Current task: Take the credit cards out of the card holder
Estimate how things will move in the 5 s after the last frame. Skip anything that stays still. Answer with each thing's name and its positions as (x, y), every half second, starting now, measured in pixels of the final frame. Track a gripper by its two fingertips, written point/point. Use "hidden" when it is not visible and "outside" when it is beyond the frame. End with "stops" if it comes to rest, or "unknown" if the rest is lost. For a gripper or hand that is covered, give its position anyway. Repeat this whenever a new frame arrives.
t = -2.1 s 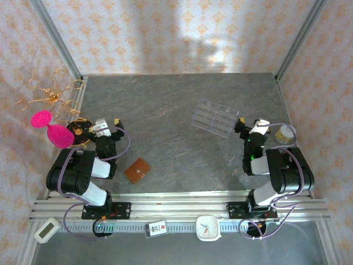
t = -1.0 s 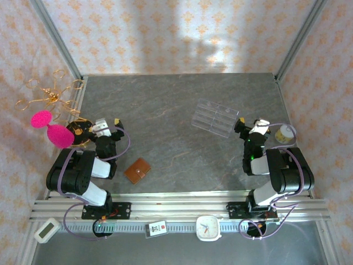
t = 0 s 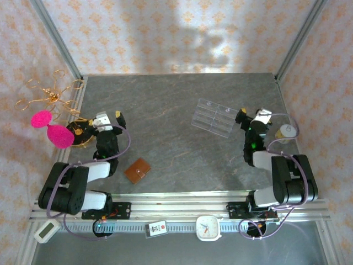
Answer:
clear acrylic card stand: (215, 118) (215, 118) (215, 118) (214, 117) (202, 123) (185, 133) (179, 136) stops
robot's left gripper: (95, 119)/(115, 112) (93, 112)/(110, 103) (103, 110)/(111, 105) (114, 113)/(120, 109) (123, 116)/(129, 113) (126, 126)/(132, 123) (125, 131)/(132, 127) (123, 133)/(130, 129) (123, 134)/(131, 130) (123, 135)/(131, 131) (120, 134)/(129, 130)
robot's right gripper: (245, 110)/(263, 118) (252, 107)/(263, 118) (233, 119)/(240, 124) (231, 124)/(235, 126) (225, 123)/(225, 123) (205, 134)/(205, 134) (198, 136)/(202, 137) (196, 131)/(203, 134) (208, 138)/(211, 139) (203, 144)/(206, 145) (191, 145)/(198, 145)

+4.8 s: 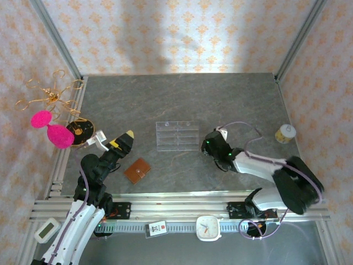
brown leather card holder: (137, 171) (137, 171) (138, 171) (143, 172) (160, 172) (174, 171) stops
robot's left gripper: (123, 136)/(131, 132) (116, 131)/(125, 128) (114, 132)/(123, 129) (115, 133)/(124, 130) (132, 144)/(140, 142) (152, 168)/(163, 169) (156, 168)/(168, 170) (162, 168)/(172, 171) (158, 156)/(171, 159) (154, 155)/(167, 158) (155, 157)/(168, 160)
robot's right gripper: (205, 144)/(211, 145) (158, 156)/(165, 155) (145, 165)/(152, 164) (150, 166)/(150, 166) (183, 165)/(184, 164) (190, 167)/(193, 167) (189, 171)/(191, 171) (188, 170)/(189, 169) (182, 160)/(187, 160) (179, 164)/(184, 165) (180, 162)/(180, 162)

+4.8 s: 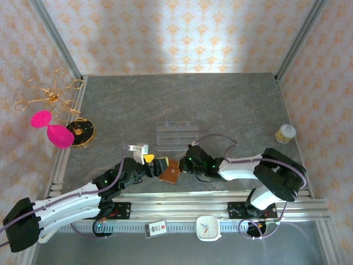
brown leather card holder: (170, 171) (173, 168) (171, 164) (169, 160) (170, 157) stops
robot's left gripper: (154, 155)/(167, 158) (158, 160)/(169, 164) (161, 157)/(169, 164) (166, 160)/(168, 165) (166, 162)/(166, 162) stops
robot's right gripper: (180, 164)/(181, 164) (178, 158)/(178, 158) (176, 155)/(176, 155) (177, 145)/(177, 145) (180, 143)/(186, 142) (172, 157)/(182, 156) (171, 154)/(180, 152) (178, 150)/(178, 150) (186, 149)/(194, 148) (180, 149)/(188, 149) (183, 153)/(183, 153)

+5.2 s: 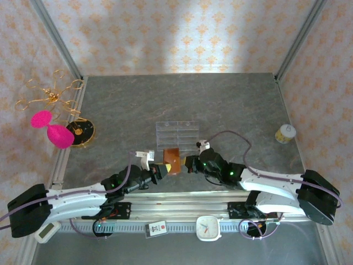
brown leather card holder: (172, 161) (181, 171) (170, 172) (173, 170) (175, 168) (177, 168) (178, 168) (178, 168) (177, 169) (173, 171) (174, 173)
robot's left gripper: (169, 165)/(169, 165) (165, 174)/(172, 175) (149, 156)/(159, 156) (153, 160)/(163, 161) (157, 161)/(165, 161) (157, 161)/(166, 162) (156, 160)/(165, 161) (147, 156)/(157, 157) (146, 158)/(156, 159) (152, 163)/(157, 163) (160, 167)/(161, 167)
robot's right gripper: (186, 158)/(186, 158) (192, 167)/(192, 167) (173, 164)/(173, 164) (175, 161)/(175, 161) (199, 162)/(199, 162) (200, 165)/(208, 166) (187, 154)/(193, 153) (166, 164)/(181, 162) (165, 167)/(180, 163) (170, 165)/(173, 165) (173, 167)/(175, 167)

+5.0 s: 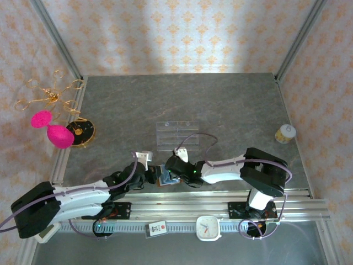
blue credit card: (168, 174) (169, 174) (170, 173) (169, 173) (169, 173) (170, 173) (173, 173) stops
robot's left gripper: (160, 167)/(161, 167) (164, 168)/(165, 169) (167, 168)/(167, 168) (163, 168)/(165, 168) (165, 172)/(165, 172) (165, 172)/(165, 172) (165, 171)/(165, 171) (169, 168)/(171, 169) (166, 170)/(170, 170) stops
robot's right gripper: (173, 167)/(175, 167) (174, 167)/(175, 167) (187, 168)/(194, 167) (177, 164)/(181, 163) (173, 170)/(176, 170) (174, 172)/(176, 172) (180, 173)/(180, 173) (179, 172)/(182, 172) (179, 171)/(182, 171) (178, 173)/(179, 173) (184, 173)/(184, 173)

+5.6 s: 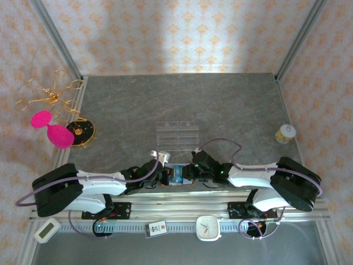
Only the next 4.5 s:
blue credit card: (177, 174) (182, 169) (187, 164) (184, 146) (175, 133) (171, 127) (173, 121) (175, 115) (182, 118) (188, 121)
robot's left gripper: (174, 170)/(174, 170) (174, 171)/(174, 171) (174, 172)/(174, 172) (162, 142)/(168, 143) (161, 136)/(163, 137) (162, 134)/(163, 136) (162, 134)/(162, 134) (172, 119)/(172, 119) (188, 121)/(188, 121) (189, 118)/(189, 118)
robot's right gripper: (183, 172)/(186, 173) (181, 172)/(184, 172) (190, 167)/(190, 167) (187, 144)/(187, 144) (180, 132)/(180, 132) (174, 129)/(174, 129) (170, 132)/(170, 132) (203, 133)/(204, 133) (212, 136)/(213, 136) (216, 135)/(217, 135)

